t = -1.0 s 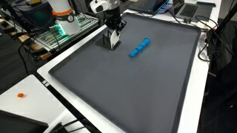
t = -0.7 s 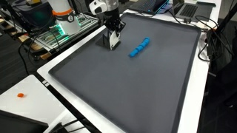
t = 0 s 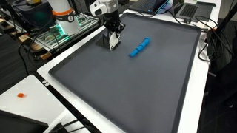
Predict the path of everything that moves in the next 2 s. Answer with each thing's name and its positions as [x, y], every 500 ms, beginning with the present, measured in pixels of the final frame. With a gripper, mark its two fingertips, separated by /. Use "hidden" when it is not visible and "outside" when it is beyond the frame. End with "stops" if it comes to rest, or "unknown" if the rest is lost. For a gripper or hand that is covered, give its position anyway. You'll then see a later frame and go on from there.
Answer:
gripper: [117, 37]/[117, 37] [114, 36]/[120, 37] [109, 31]/[123, 32] [112, 16]/[129, 15] [120, 9]/[135, 4]

